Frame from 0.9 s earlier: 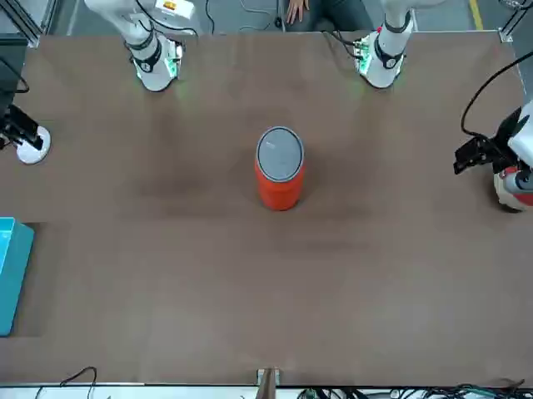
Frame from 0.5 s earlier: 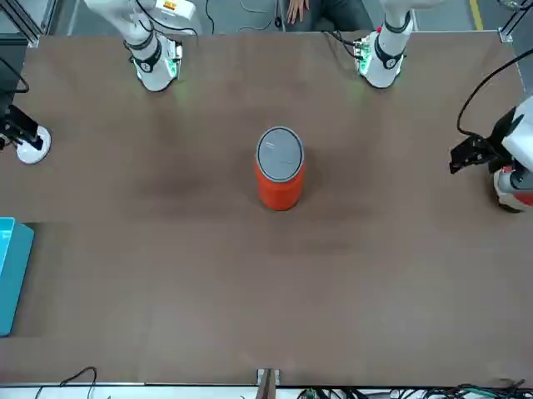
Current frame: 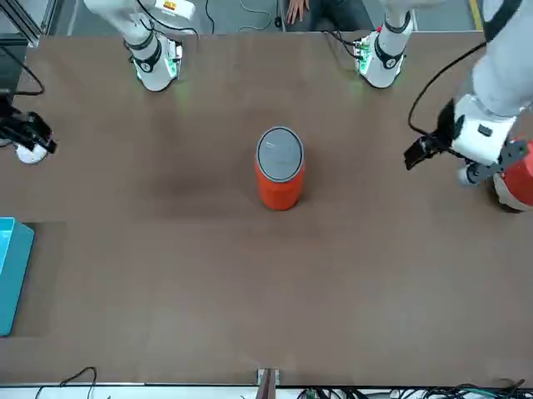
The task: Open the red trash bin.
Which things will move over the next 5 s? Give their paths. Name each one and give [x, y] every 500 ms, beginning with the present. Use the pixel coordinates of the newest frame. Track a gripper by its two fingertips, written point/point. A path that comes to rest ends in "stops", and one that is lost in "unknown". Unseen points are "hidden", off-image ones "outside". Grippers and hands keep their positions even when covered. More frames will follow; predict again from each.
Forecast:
left gripper: [52, 152]/[55, 146] [130, 137]/[133, 133] [214, 127]/[217, 124] [243, 132]/[246, 129] [260, 140]/[264, 137] [265, 147]/[268, 144] [266, 149]/[269, 147] [266, 151]/[270, 148] [267, 153]/[271, 150] [267, 153]/[271, 150] [263, 146]/[266, 144]
right gripper: [408, 169]/[406, 161] [363, 169]/[358, 161] [330, 165]/[324, 160] [319, 173]/[313, 170] [315, 177]/[308, 174] stops

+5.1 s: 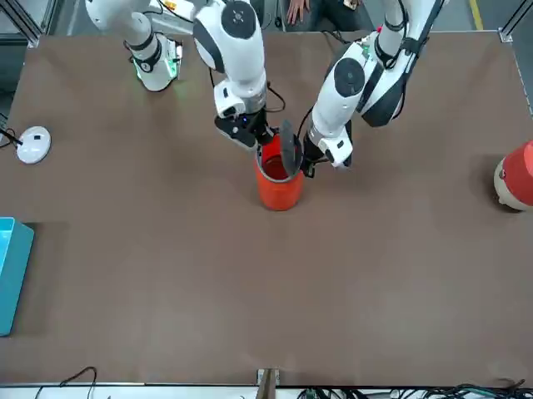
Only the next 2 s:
left gripper: [261, 145]/[265, 142] [187, 150]/[191, 147] [131, 152]/[135, 148] [75, 154]/[79, 149] [31, 155]/[35, 150]
right gripper: [311, 177]/[305, 174] [328, 179]/[320, 175] [374, 169]/[367, 164] [420, 159]/[415, 152] [456, 150]/[453, 143]

